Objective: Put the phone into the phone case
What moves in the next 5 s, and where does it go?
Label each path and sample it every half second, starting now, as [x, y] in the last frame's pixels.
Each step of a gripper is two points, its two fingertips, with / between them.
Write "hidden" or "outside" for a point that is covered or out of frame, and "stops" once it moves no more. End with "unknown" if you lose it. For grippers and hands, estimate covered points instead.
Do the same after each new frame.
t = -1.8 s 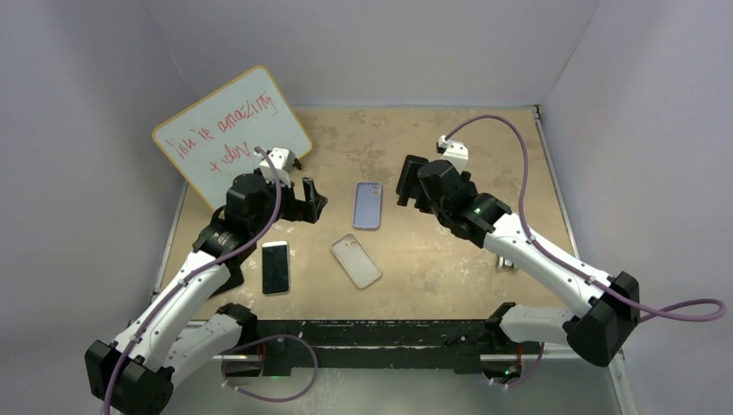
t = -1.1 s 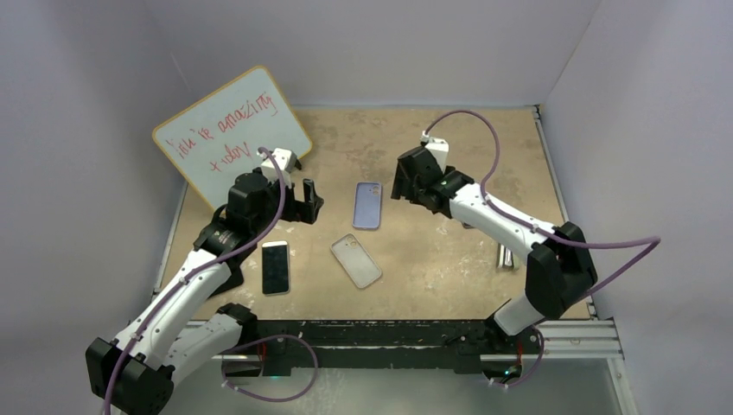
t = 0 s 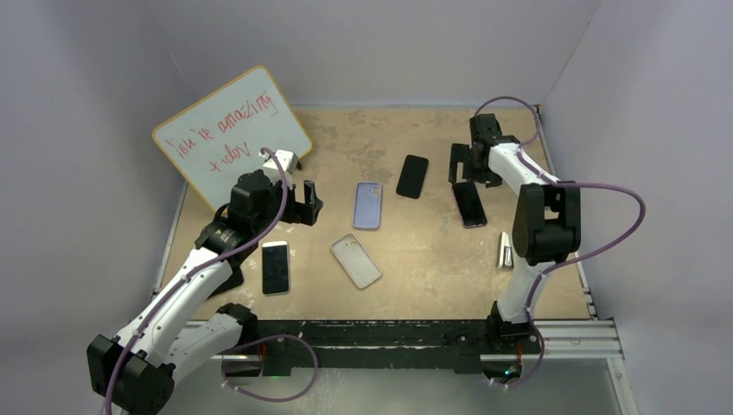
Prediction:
black phone: [470, 204] [470, 204] [467, 205] [462, 208] [457, 211] [446, 219] [436, 225] [433, 227] [433, 223] [420, 216] [404, 199]
lavender phone case: [368, 205] [368, 205] [368, 205] [368, 205] [368, 205] [368, 205] [368, 205] [368, 205] [383, 207] stops
robot's left gripper: [289, 194]/[321, 202] [289, 194]/[321, 202] [290, 194]/[321, 202] [290, 195]/[322, 203] [297, 202]/[327, 207] [327, 200]/[349, 199] [337, 201]/[354, 199] [353, 203]/[364, 201] [377, 221]/[385, 220] [359, 209]/[375, 204] [305, 173]/[333, 175]
robot's right gripper: [455, 183]/[485, 185] [452, 197]/[482, 198] [451, 198]/[476, 200] [446, 199]/[472, 204] [444, 210]/[469, 212] [431, 218]/[453, 218] [425, 225]/[447, 226] [421, 225]/[443, 227] [422, 219]/[444, 222] [414, 212]/[435, 214] [392, 202]/[412, 200]

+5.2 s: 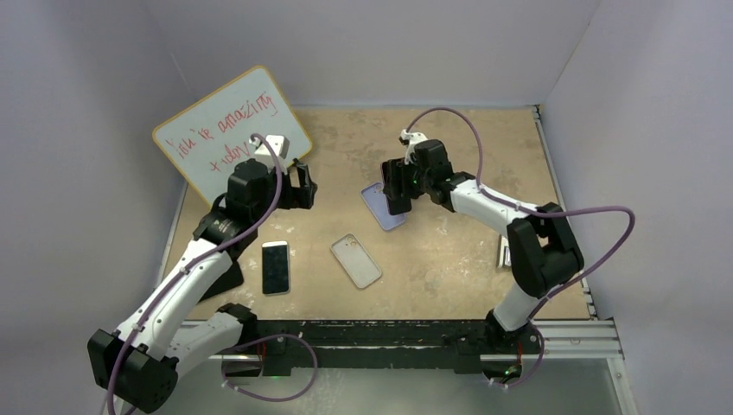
black phone: [396, 188] [383, 181] [384, 196] [390, 211] [398, 220] [402, 225] [405, 229] [406, 231] [407, 232] [407, 238] [408, 244]
lavender phone case: [384, 207] [384, 207] [387, 211] [394, 223] [401, 232] [404, 238] [406, 243] stops
robot's left gripper: [284, 181]/[315, 185] [276, 187]/[309, 191] [276, 187]/[309, 191] [276, 187]/[309, 191] [288, 192]/[319, 195] [318, 195]/[342, 194] [361, 207]/[369, 205] [380, 225]/[387, 222] [384, 228]/[388, 227] stops
robot's right gripper: [386, 190]/[406, 185] [373, 184]/[392, 176] [374, 200]/[393, 191] [380, 213]/[400, 205] [387, 222]/[408, 216] [392, 228]/[413, 223] [394, 232]/[415, 227] [395, 232]/[415, 228] [395, 233]/[415, 229] [396, 236]/[417, 233] [396, 243]/[417, 239]

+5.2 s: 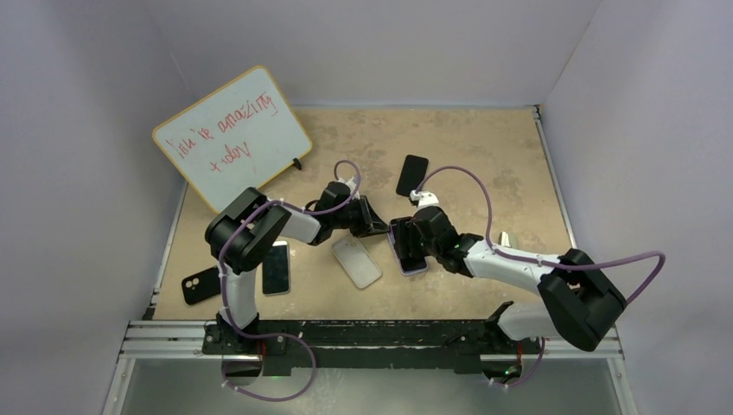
black phone: [409, 248] [409, 248] [409, 249] [409, 248] [407, 246] [403, 245] [401, 244] [399, 237] [394, 227] [382, 226] [374, 225]
lavender phone case: [409, 249] [409, 249] [409, 249] [409, 249] [408, 247] [404, 246] [402, 245] [400, 237] [395, 227] [383, 226] [375, 226]
robot's left gripper: [387, 229]/[389, 228] [381, 225]/[389, 221] [378, 221]/[389, 217] [385, 238]/[395, 236] [390, 246]/[393, 246] [389, 247]/[391, 247] [388, 249]/[392, 248] [376, 235]/[391, 233] [358, 216]/[371, 219] [361, 239]/[365, 237] [365, 239]/[365, 239]
robot's right gripper: [397, 246]/[418, 241] [396, 250]/[423, 245] [396, 237]/[422, 235] [401, 241]/[424, 244] [397, 240]/[417, 246] [396, 233]/[407, 239] [405, 239]/[407, 239] [407, 234]/[408, 234] [403, 220]/[403, 220] [390, 216]/[390, 216] [383, 217]/[383, 217]

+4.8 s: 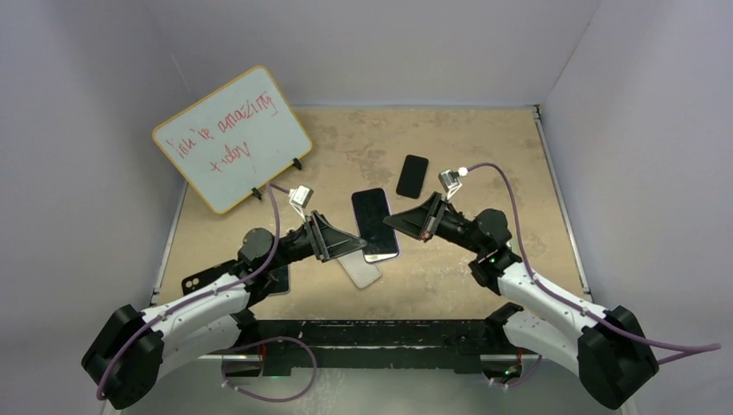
black phone: [374, 225] [372, 227] [372, 231] [371, 232] [369, 229] [373, 232] [374, 242] [376, 245] [376, 243] [376, 241] [375, 232]
lavender phone case: [376, 226] [373, 228] [372, 232] [371, 233] [369, 230] [373, 232] [374, 242] [376, 245] [376, 243] [376, 241] [375, 232]
robot's left gripper: [366, 242]/[366, 241] [364, 241]/[364, 241] [364, 253]/[364, 254] [363, 244]/[362, 248] [366, 244]/[366, 244] [367, 247]/[368, 249] [353, 230]/[359, 237] [359, 217]/[363, 222] [363, 219]/[363, 219] [363, 219]/[367, 224] [364, 231]/[368, 238]
robot's right gripper: [385, 218]/[385, 218] [380, 218]/[380, 218] [377, 230]/[377, 230] [375, 221]/[375, 221] [371, 218]/[370, 219] [375, 216]/[375, 216] [376, 224]/[376, 224] [377, 232]/[377, 232] [377, 233]/[377, 232] [379, 231]/[379, 231] [379, 211]/[379, 211]

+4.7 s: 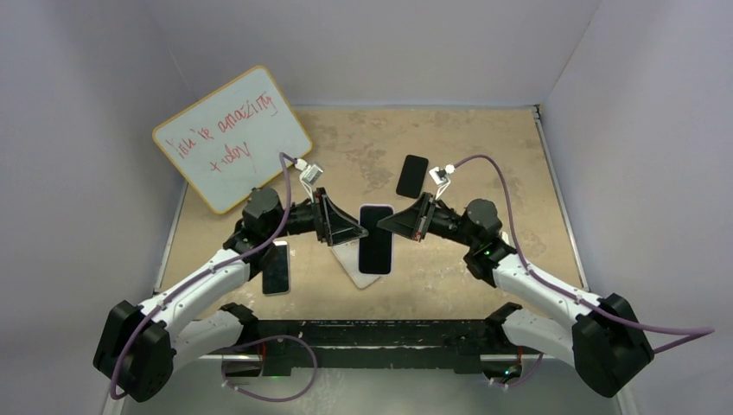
black phone: [376, 240] [375, 228] [376, 228] [376, 229] [376, 229] [376, 229] [371, 214] [364, 190] [357, 187] [352, 191] [350, 193]
lavender phone case: [376, 240] [375, 228] [376, 228] [376, 229] [376, 229] [376, 229] [371, 214] [364, 190] [357, 187] [352, 191] [350, 193]
robot's left gripper: [362, 224]/[367, 231] [368, 239]/[370, 242] [371, 238]/[371, 239] [370, 241]/[370, 242] [371, 237]/[371, 239] [370, 238]/[371, 239] [362, 225]/[364, 225] [360, 189]/[362, 188] [352, 193]/[358, 192] [330, 193]/[349, 191] [306, 196]/[331, 201]
robot's right gripper: [379, 222]/[379, 222] [379, 211]/[379, 211] [379, 212]/[380, 211] [384, 210]/[386, 209] [389, 207]/[390, 207] [394, 204]/[394, 204] [396, 213]/[414, 210] [408, 228]/[427, 224] [407, 231]/[427, 228] [405, 232]/[428, 234] [404, 239]/[425, 242]

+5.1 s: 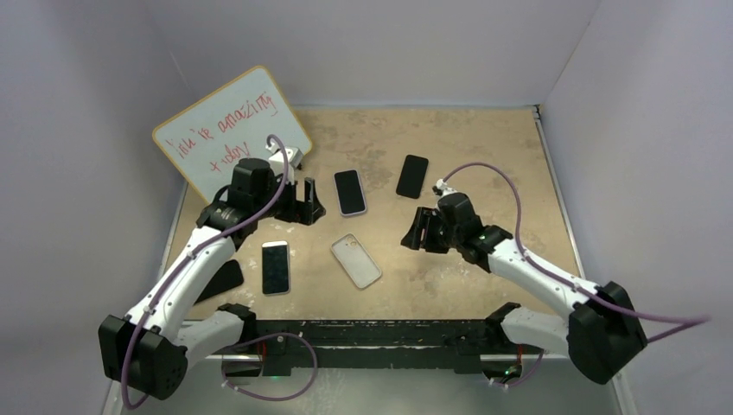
smaller black phone: [412, 177] [412, 177] [412, 177] [412, 177] [412, 177] [415, 184] [424, 207] [433, 239] [435, 249] [435, 255] [434, 257]
clear beige phone case: [356, 261] [356, 261] [356, 261] [356, 261] [356, 261] [356, 261] [356, 261] [356, 261] [356, 261] [367, 259] [374, 254]
robot's left gripper: [298, 203]/[324, 210] [286, 207]/[315, 215] [286, 206]/[314, 215] [286, 206]/[314, 215] [286, 206]/[314, 215] [286, 206]/[314, 214] [312, 231]/[333, 235] [324, 254]/[344, 256] [327, 258]/[347, 260] [346, 261]/[361, 263] [349, 254]/[365, 256]
robot's right gripper: [402, 242]/[418, 244] [391, 215]/[414, 218] [408, 172]/[437, 181] [400, 158]/[428, 167] [400, 166]/[427, 172] [405, 172]/[425, 176] [416, 196]/[437, 200] [423, 227]/[445, 232] [426, 238]/[448, 244] [427, 242]/[448, 248] [425, 244]/[446, 250]

